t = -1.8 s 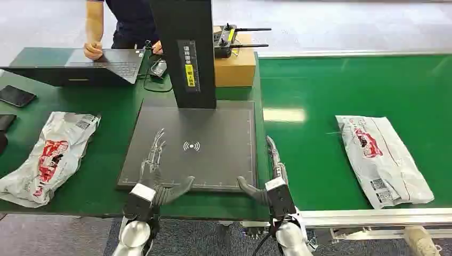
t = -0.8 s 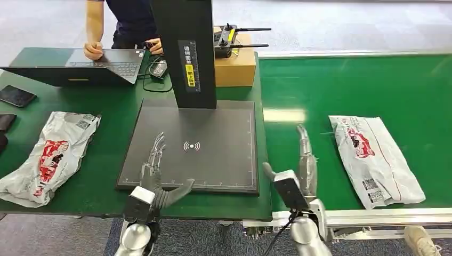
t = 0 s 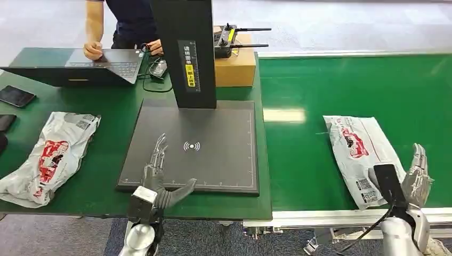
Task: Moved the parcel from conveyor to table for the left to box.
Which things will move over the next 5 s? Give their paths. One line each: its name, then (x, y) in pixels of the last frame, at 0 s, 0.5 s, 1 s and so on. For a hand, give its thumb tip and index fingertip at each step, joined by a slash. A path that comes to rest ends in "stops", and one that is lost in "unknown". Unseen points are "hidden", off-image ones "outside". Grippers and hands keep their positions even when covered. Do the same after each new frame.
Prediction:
white plastic parcel with red print: (369, 160) (363, 161) (355, 159) (347, 157) (343, 157) (339, 155) (318, 146) (293, 137) (268, 127) (245, 117) (224, 122)
left robot hand: (194, 180)/(165, 134) (196, 184)/(167, 137) (189, 178)/(156, 134) (184, 174)/(148, 132) (185, 175)/(150, 132) (186, 175)/(150, 132) (184, 174)/(147, 132) (182, 172)/(144, 133) (180, 171)/(141, 133) (170, 175)/(129, 139) (170, 178)/(129, 139)
right robot hand: (371, 170)/(416, 144) (371, 172)/(412, 149) (346, 169)/(385, 148) (325, 167)/(362, 147) (327, 164)/(352, 146) (328, 164)/(342, 147) (312, 154)/(322, 138) (291, 141)/(299, 127) (271, 128)/(276, 115) (249, 116)/(253, 102) (226, 119)/(228, 102)

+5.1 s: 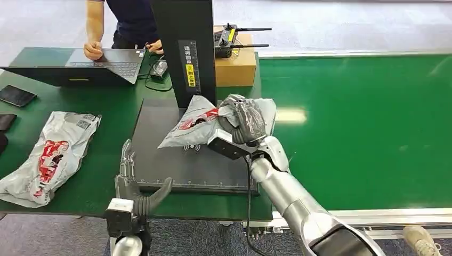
white plastic parcel with red print: (220, 124) (205, 144) (201, 150) (200, 152) (200, 152) (201, 152) (201, 152) (200, 152) (191, 153) (167, 153) (165, 149)
left robot hand: (170, 179)/(130, 139) (173, 178)/(132, 137) (175, 179)/(136, 136) (178, 177)/(140, 132) (183, 170)/(147, 126) (192, 161)/(165, 117) (204, 154)/(200, 111) (204, 157)/(202, 116) (192, 162)/(198, 125) (168, 165)/(177, 129) (164, 151)/(168, 125)
right robot hand: (222, 120)/(222, 103) (204, 144)/(200, 118) (202, 150)/(202, 112) (214, 153)/(223, 106) (242, 157)/(266, 104) (268, 163)/(304, 105) (279, 169)/(317, 116) (281, 169)/(319, 116) (285, 163)/(323, 113) (285, 158)/(321, 110) (282, 158)/(321, 110)
human hand on the left: (100, 48)/(101, 54) (100, 48)/(101, 54) (100, 48)/(101, 54) (101, 48)/(103, 54) (103, 47)/(106, 54) (106, 46)/(110, 54) (107, 47)/(111, 55) (107, 48)/(111, 55) (106, 50)/(109, 58) (102, 57)/(105, 64) (101, 54)/(104, 62)
human hand on the right: (147, 46)/(150, 51) (147, 45)/(150, 50) (148, 44)/(152, 49) (149, 42)/(153, 49) (150, 42)/(153, 48) (150, 42)/(152, 48) (150, 43)/(150, 49) (150, 43)/(150, 49) (149, 42)/(150, 48) (145, 30)/(149, 35) outside

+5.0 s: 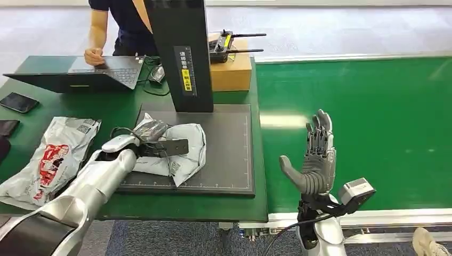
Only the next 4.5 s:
white plastic parcel with red print: (165, 149) (174, 127) (88, 60) (37, 39) (8, 39) hidden (1, 138) (1, 140) (1, 139) (23, 119)
left robot hand: (164, 151)/(168, 125) (168, 129)/(160, 97) (81, 73)/(30, 51) outside outside outside outside outside outside (8, 94)/(0, 74)
right robot hand: (282, 158)/(321, 110) (280, 165)/(319, 119) (279, 170)/(316, 123) (278, 171)/(316, 125) (279, 171)/(316, 125) (274, 171)/(310, 124) (274, 170)/(309, 122) (273, 168)/(308, 121) (273, 168)/(307, 120) (268, 166)/(302, 119)

